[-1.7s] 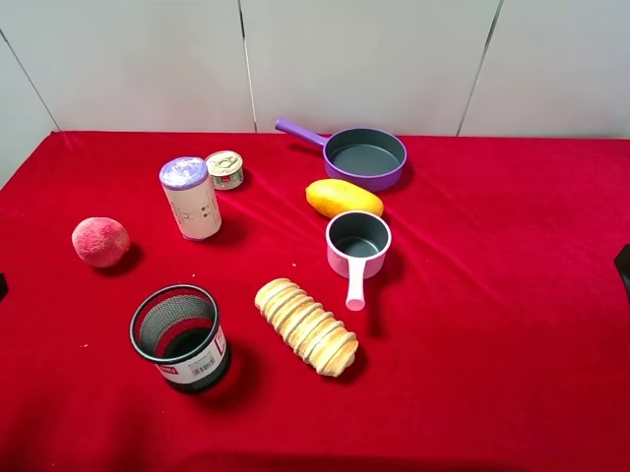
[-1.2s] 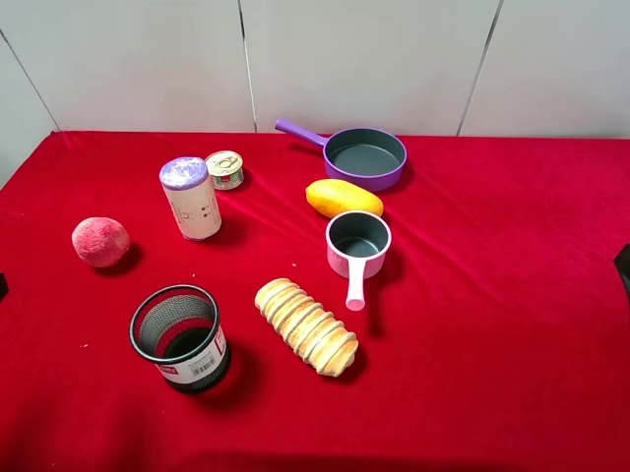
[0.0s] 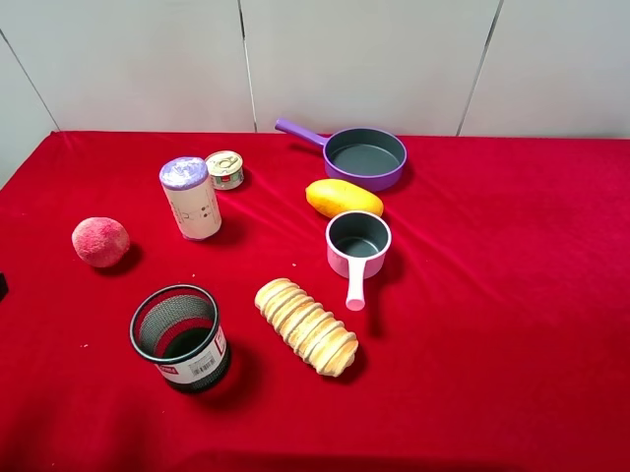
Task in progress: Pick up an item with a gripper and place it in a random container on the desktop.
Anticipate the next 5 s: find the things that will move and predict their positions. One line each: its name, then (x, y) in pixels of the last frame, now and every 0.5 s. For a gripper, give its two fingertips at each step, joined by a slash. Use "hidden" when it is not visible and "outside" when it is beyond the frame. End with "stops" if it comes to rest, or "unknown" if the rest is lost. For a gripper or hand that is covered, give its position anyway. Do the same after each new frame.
right gripper: outside outside outside outside outside (552, 71)/(550, 68) (489, 88)/(487, 84) (427, 105)/(424, 100) (366, 120)/(361, 114) (299, 122)/(295, 115) (252, 129)/(248, 122)

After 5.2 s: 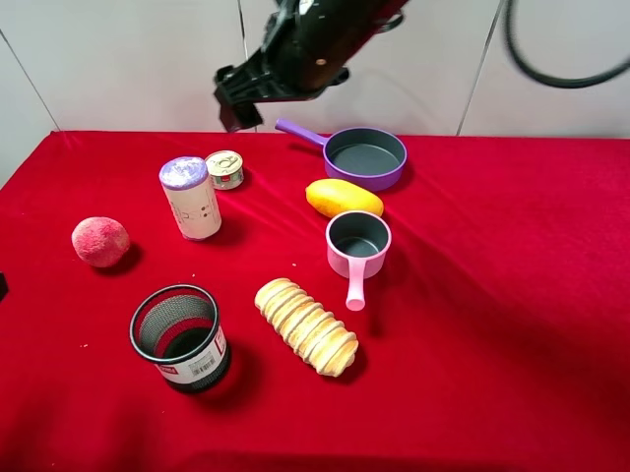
right gripper: (230, 132)/(226, 124) (190, 150)/(185, 141) (155, 172)/(162, 146) (152, 188)/(171, 149) (162, 200)/(183, 161) (171, 212)/(194, 172) (173, 220)/(195, 179) (174, 221)/(195, 183) (176, 218)/(192, 186) stops

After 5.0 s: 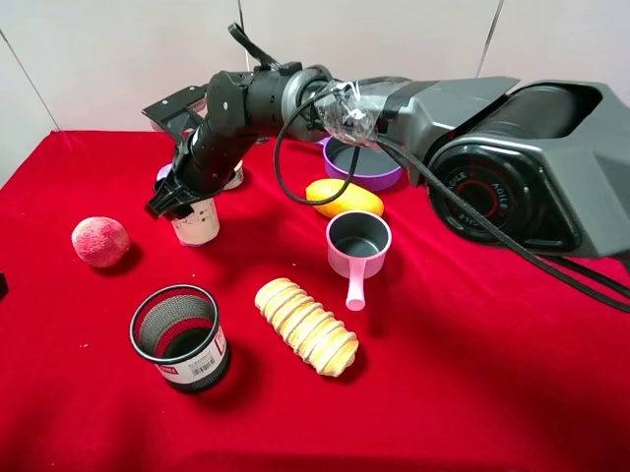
purple roll with white paper label: (188, 205) (187, 179) (194, 158) (193, 159) (169, 177) (147, 196) (144, 232) (147, 251) (115, 278) (113, 289) (113, 298)
right gripper: (178, 218)/(192, 189) (177, 193)/(192, 163) (182, 173)/(198, 141) (180, 175)/(197, 140) (157, 196)/(176, 157) (134, 219)/(155, 174) (132, 255)/(154, 209) (137, 280)/(156, 230) (105, 313)/(125, 258) (107, 323)/(123, 269) (109, 335)/(120, 280)

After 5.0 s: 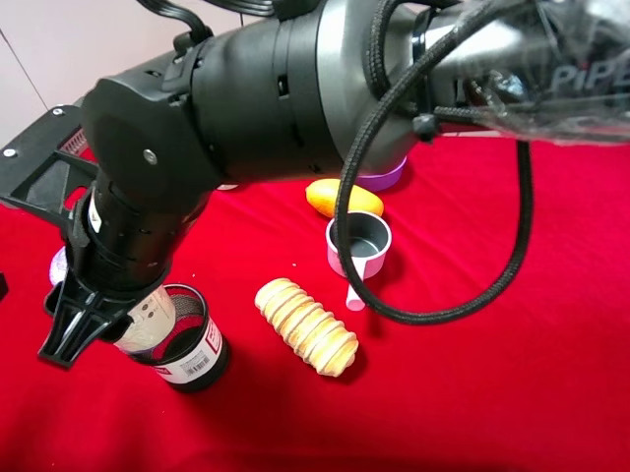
purple roll with white paper label: (113, 298) (148, 302) (164, 304) (165, 304) (168, 306) (172, 309) (174, 321) stops
right gripper: (109, 335)/(120, 280) (145, 333)/(151, 282) (161, 333)/(165, 283) (162, 333)/(166, 283) (166, 332)/(169, 284) (169, 332)/(172, 284) (168, 335)/(170, 276) (162, 336)/(165, 271) (177, 322)/(178, 255) (352, 277)/(333, 223) (497, 344)/(492, 324)

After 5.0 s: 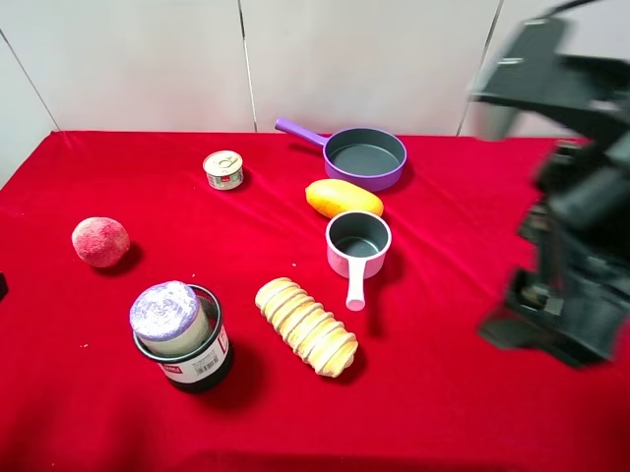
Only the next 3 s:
right gripper: (497, 344)/(492, 324) (602, 403)/(600, 398) (590, 407)/(588, 401) outside outside outside outside

